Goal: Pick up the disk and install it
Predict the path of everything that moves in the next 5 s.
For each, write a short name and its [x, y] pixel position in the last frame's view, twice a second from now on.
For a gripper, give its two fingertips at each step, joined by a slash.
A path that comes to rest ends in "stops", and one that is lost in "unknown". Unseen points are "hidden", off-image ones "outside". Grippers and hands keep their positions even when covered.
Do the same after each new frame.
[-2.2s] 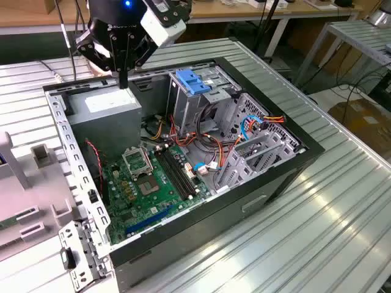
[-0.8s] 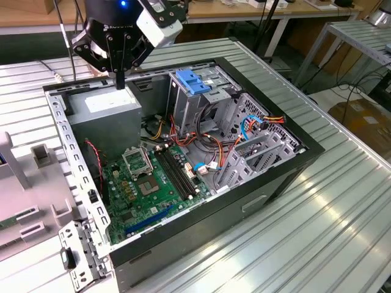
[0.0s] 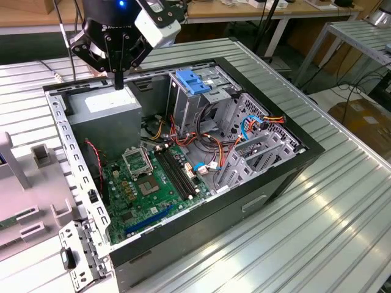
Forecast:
gripper: [120, 87]/[120, 87] [119, 88]/[119, 88] [119, 88]/[119, 88] [118, 88]/[118, 88] [117, 88]/[117, 88] [117, 88]/[117, 88] [116, 88]/[116, 88] [115, 88]/[115, 89] [112, 89]/[112, 89] [110, 90]/[110, 90] [108, 90]/[108, 90]

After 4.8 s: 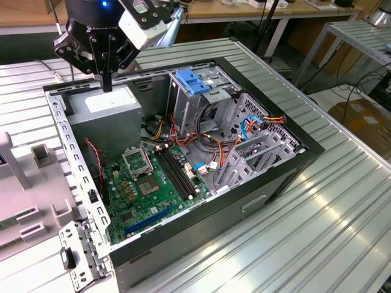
gripper: [109, 90]/[109, 90] [107, 90]/[107, 90] [106, 90]/[105, 91] [104, 91]/[104, 91] [102, 91]/[102, 91] [101, 91]/[100, 92] [98, 92]/[98, 92] [95, 93]/[94, 93] [91, 93]/[91, 93] [89, 94]/[89, 94] [87, 94]/[87, 94]

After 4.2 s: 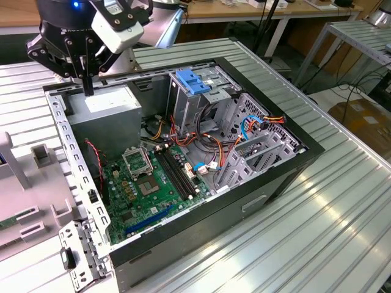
gripper: [90, 94]/[90, 94] [88, 94]/[88, 94] [86, 94]/[86, 95] [85, 95]/[84, 95] [83, 95]/[83, 95] [82, 95]/[82, 95] [80, 96]/[80, 96] [79, 96]/[79, 96] [78, 96]/[78, 96] [76, 97]/[76, 97] [73, 97]/[72, 97]

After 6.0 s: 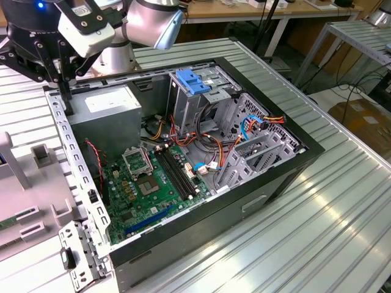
gripper: [69, 98]/[68, 98] [67, 99]/[66, 99] [65, 99]/[64, 99] [62, 100]/[62, 100] [60, 100]/[60, 100] [59, 100]/[58, 100] [56, 101]/[56, 101] [55, 101]/[54, 101] [53, 101]/[53, 102] stops

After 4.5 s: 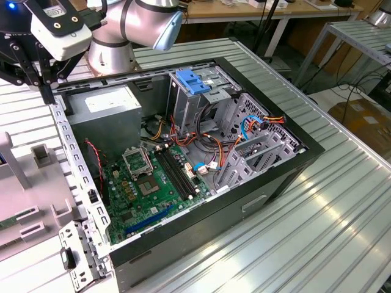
gripper: [52, 102]/[52, 102] [50, 102]/[50, 102] [49, 102]/[49, 102] [48, 103]/[47, 103] [47, 103]/[46, 103] [45, 103]/[45, 103] [44, 104]/[43, 104] [42, 104]/[41, 104] [39, 105]/[39, 105] [37, 105]/[37, 105] [35, 105]/[35, 105]

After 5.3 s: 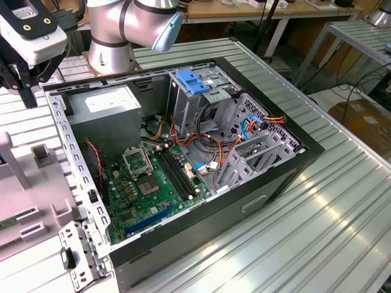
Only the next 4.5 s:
gripper: [34, 106]/[33, 106] [34, 106]/[33, 106] [33, 106]/[33, 106] [32, 106]/[31, 107] [28, 107]/[28, 107] [25, 108]/[25, 108] [23, 108]/[23, 109] [22, 109]/[22, 109] stops

